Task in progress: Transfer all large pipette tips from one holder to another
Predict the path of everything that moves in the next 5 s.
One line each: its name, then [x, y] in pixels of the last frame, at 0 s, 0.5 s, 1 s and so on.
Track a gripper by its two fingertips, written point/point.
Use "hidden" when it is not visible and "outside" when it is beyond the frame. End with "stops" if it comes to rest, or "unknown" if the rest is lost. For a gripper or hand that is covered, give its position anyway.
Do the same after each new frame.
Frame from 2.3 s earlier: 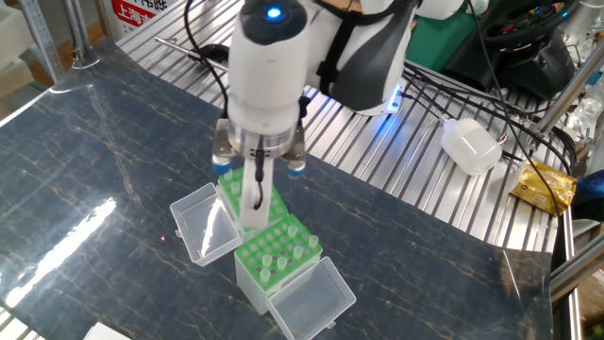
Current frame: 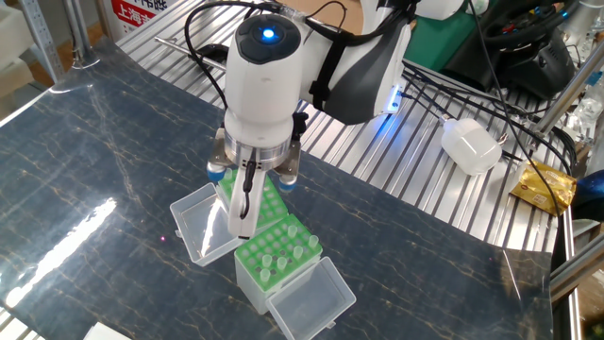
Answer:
gripper: [253, 216]/[253, 216] [255, 196]/[247, 236] [261, 200]/[247, 238] [261, 203]/[248, 241] [261, 203]/[247, 240] [261, 203]/[247, 240] [261, 203]/[247, 240] [261, 203]/[247, 240] [256, 218]/[255, 221] [260, 209]/[259, 212] [261, 198]/[260, 200]

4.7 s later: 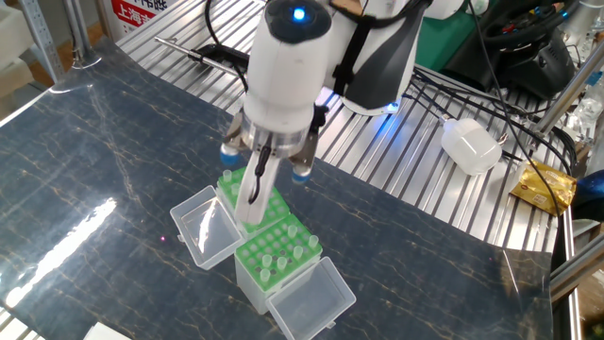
large clear pipette tip: [253, 232] [254, 218] [253, 209] [258, 199] [258, 192] [256, 194] [254, 201] [252, 211] [250, 219] [249, 223] [247, 226]
gripper: [260, 205]/[259, 208] [261, 194]/[261, 197] [261, 186]/[260, 189] [264, 176]/[263, 179] [263, 166]/[262, 170] [261, 169]/[260, 172] [259, 179]/[258, 182] [257, 189]/[256, 193] [254, 194]/[254, 197] [252, 198]/[251, 201] [252, 201]/[251, 205]

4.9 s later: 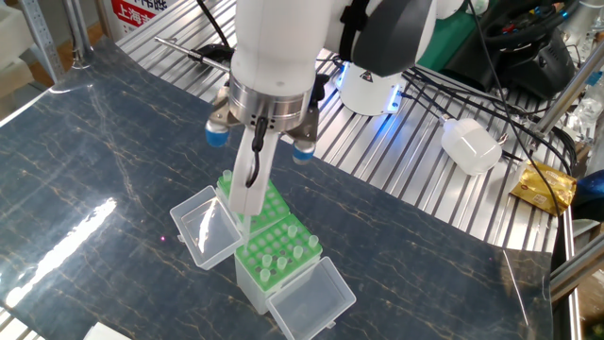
large clear pipette tip: [247, 226] [247, 229] [247, 233] [247, 245] [247, 255] [247, 259] stops
gripper: [252, 201]/[251, 204] [252, 203]/[251, 206] [253, 205]/[252, 208] [253, 211]/[252, 214] [254, 216]/[253, 220] [254, 216]/[253, 220] [254, 216]/[253, 220] [258, 202]/[249, 236] [259, 195]/[248, 239] [257, 187]/[245, 229] [259, 187]/[248, 228]

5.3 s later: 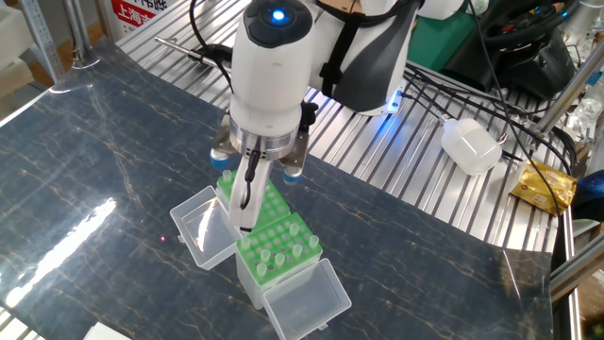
gripper: [260, 187]/[249, 227] [260, 185]/[248, 225] [258, 185]/[246, 224] [254, 183]/[243, 221] [255, 183]/[245, 220] [255, 183]/[245, 220] [255, 183]/[245, 220] [255, 183]/[245, 220] [250, 200]/[249, 202] [252, 200]/[251, 202] [255, 197]/[254, 198]

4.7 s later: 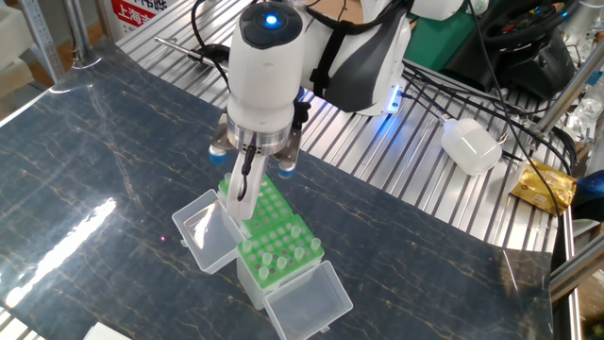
large clear pipette tip: hidden hidden [249, 215] [246, 205] [247, 193] [249, 185] [249, 180] [200, 243] [137, 329] [150, 323] [163, 308]
gripper: [252, 201]/[252, 202] [255, 195]/[255, 196] [257, 190]/[256, 192] [257, 181]/[257, 182] [259, 166]/[259, 168] [259, 158]/[259, 159] [258, 151]/[258, 152] [260, 145]/[260, 146] [263, 146]/[263, 146] [263, 149]/[263, 149] [261, 150]/[261, 150]

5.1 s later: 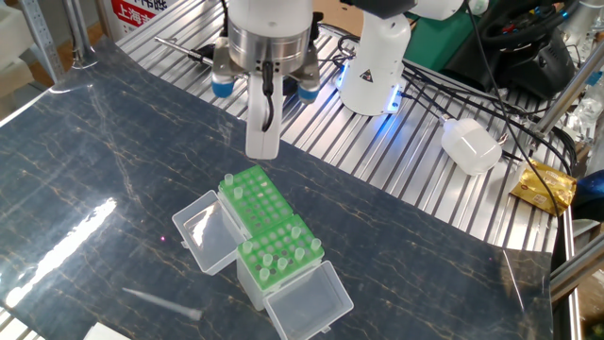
large clear pipette tip: [165, 304] [173, 284] [175, 279] [174, 282] [173, 285] [171, 290] stops
gripper: [259, 151]/[259, 151] [249, 158]/[249, 158] [241, 165]/[241, 165] [236, 171]/[236, 171] [236, 177]/[236, 177] [237, 178]/[237, 178] [240, 182]/[240, 182] [241, 188]/[241, 188] stops

